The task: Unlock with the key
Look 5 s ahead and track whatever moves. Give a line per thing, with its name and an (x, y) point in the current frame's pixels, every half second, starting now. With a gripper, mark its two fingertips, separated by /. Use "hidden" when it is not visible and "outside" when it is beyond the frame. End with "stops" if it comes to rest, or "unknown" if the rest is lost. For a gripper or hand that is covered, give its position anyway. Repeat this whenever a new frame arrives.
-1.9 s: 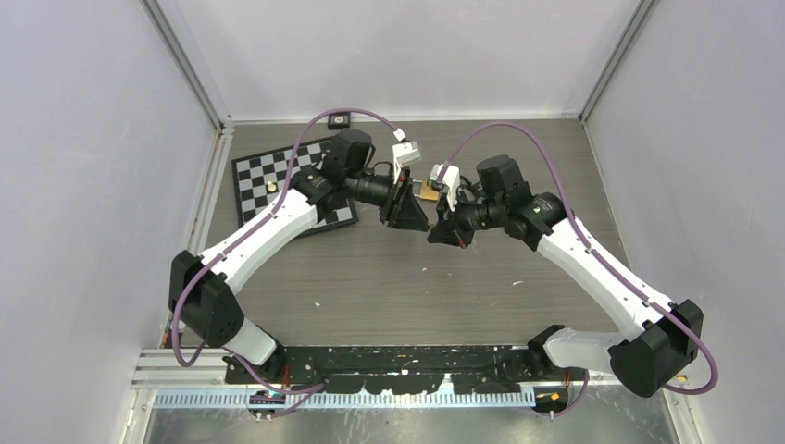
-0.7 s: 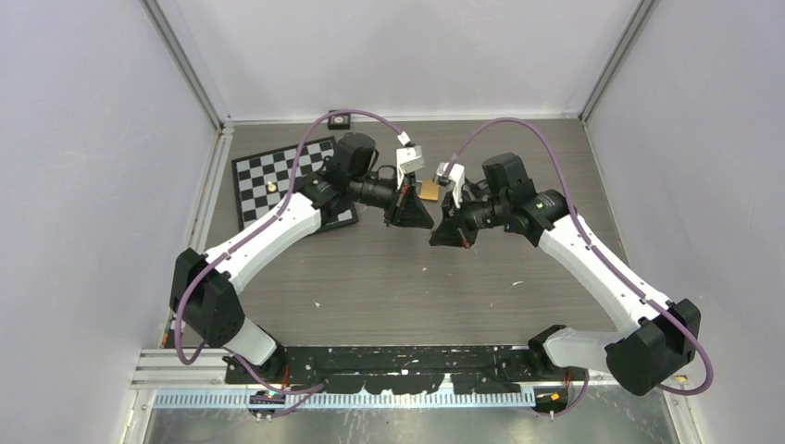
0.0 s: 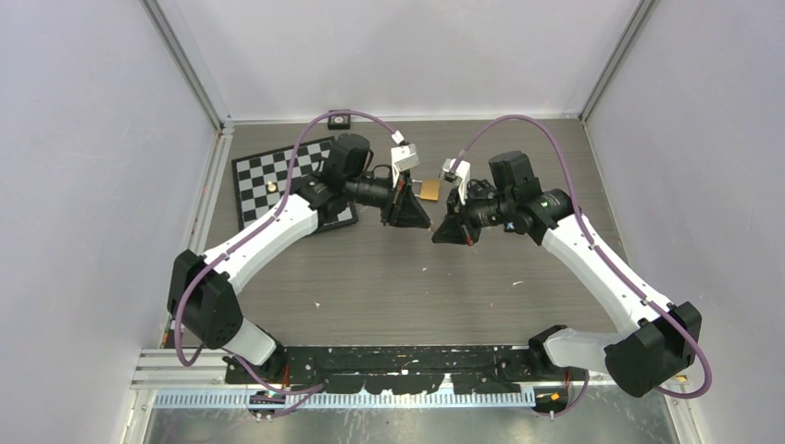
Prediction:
small silver key: (432, 231) (432, 231) (433, 231) (434, 232) hidden (436, 232) (435, 234) (434, 233) (405, 216) (382, 217) (371, 228)
robot's left gripper: (429, 221)/(430, 224) (428, 221)/(431, 230) (431, 207)/(435, 221) (440, 220)/(442, 230) (438, 225)/(439, 230) (437, 226)/(437, 227) (435, 228)/(435, 230) (435, 228)/(435, 229) (410, 215)/(410, 216) (380, 207)/(381, 208) (369, 223)/(370, 223)
robot's right gripper: (434, 237)/(435, 237) (435, 236)/(435, 236) (435, 238)/(435, 238) (434, 239)/(434, 239) (434, 239)/(434, 239) (435, 241)/(435, 240) (435, 241)/(435, 240) (434, 241)/(435, 240) (436, 237)/(447, 220) (430, 202)/(449, 187) (423, 178)/(445, 165)

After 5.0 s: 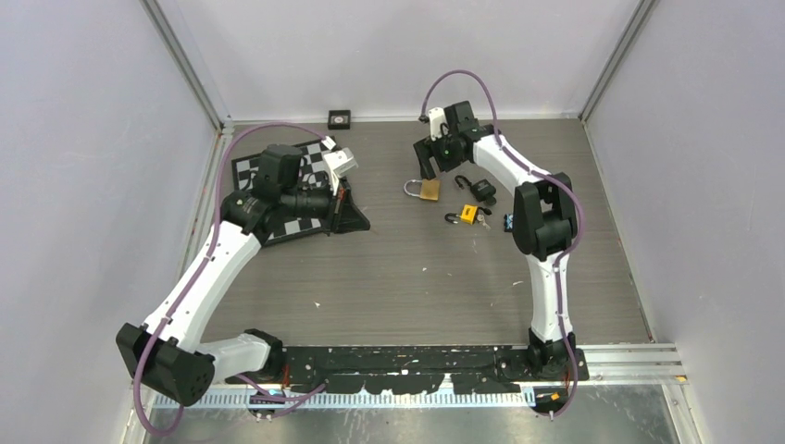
brass padlock: (423, 190) (423, 190) (423, 190) (421, 192) (420, 194) (423, 195) (429, 201) (429, 219) (421, 242) (416, 251) (415, 251)
robot's right gripper: (423, 177)/(446, 164) (419, 180)/(441, 171) (415, 189)/(435, 182) (405, 226)/(424, 217) (415, 194)/(437, 179) (413, 200)/(434, 186) (415, 202)/(431, 190) (412, 231)/(427, 222) (399, 253)/(422, 244) (405, 263)/(426, 250) (411, 260)/(432, 241)

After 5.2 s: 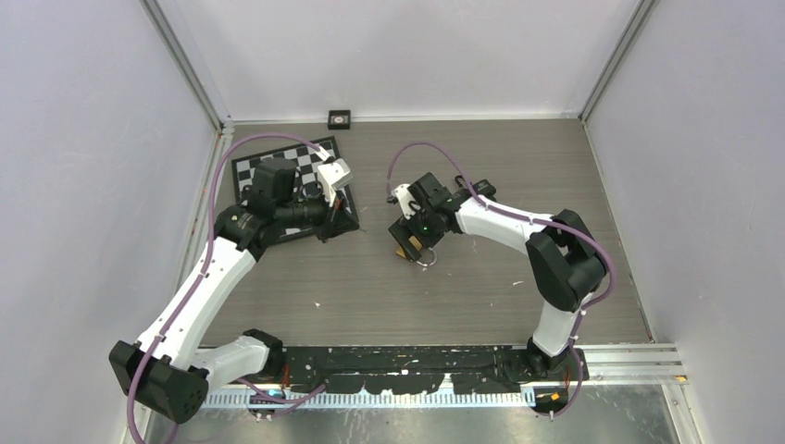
brass padlock: (415, 251) (416, 250) (416, 252) (419, 253) (425, 252) (431, 252) (437, 252) (441, 256) (445, 259) (443, 239) (443, 235)
small silver key: (361, 229) (361, 229) (360, 229) (361, 227) (370, 226) (380, 225) (388, 226) (391, 237) (395, 247) (415, 230) (418, 221)
robot's left gripper: (358, 223)/(358, 224) (358, 223)/(358, 224) (357, 223)/(358, 224) (357, 220)/(358, 221) (362, 194)/(363, 195) (380, 201)/(381, 201) (385, 220)/(385, 220) (386, 235)/(387, 235) (392, 239)/(392, 240) (412, 224)/(412, 223) (415, 216)/(416, 216)
robot's right gripper: (409, 257)/(429, 236) (404, 261)/(420, 238) (405, 260)/(417, 240) (413, 265)/(424, 244) (423, 257)/(432, 232) (424, 257)/(427, 228) (434, 266)/(431, 235) (446, 280)/(435, 249) (445, 276)/(436, 245) (440, 255)/(438, 223) (441, 250)/(441, 219)

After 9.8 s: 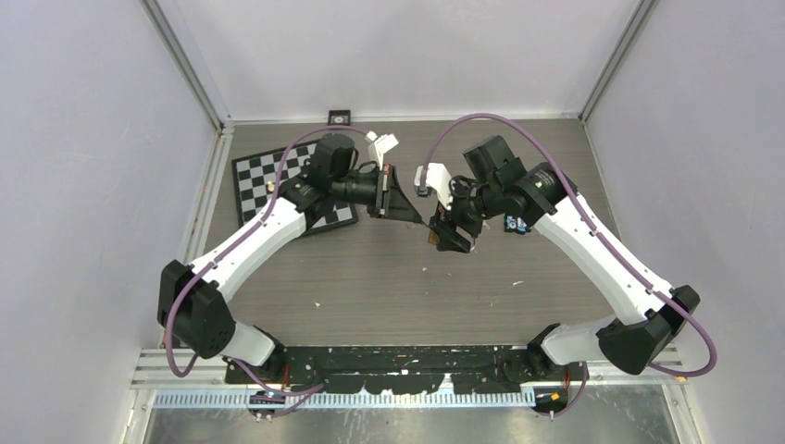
small silver key: (424, 224) (425, 226) (425, 229) (425, 231) (427, 235) stops
robot's left gripper: (421, 219)/(422, 219) (421, 220)/(422, 220) (421, 223)/(422, 222) (421, 225)/(422, 225) (422, 228)/(423, 228) (422, 230)/(422, 230) (419, 233)/(420, 233) (417, 235)/(418, 235) (421, 233)/(421, 233) stops
robot's right gripper: (438, 246)/(444, 218) (437, 248)/(443, 221) (438, 247)/(444, 219) (439, 249)/(443, 222) (438, 254)/(442, 227) (441, 257)/(443, 229) stops

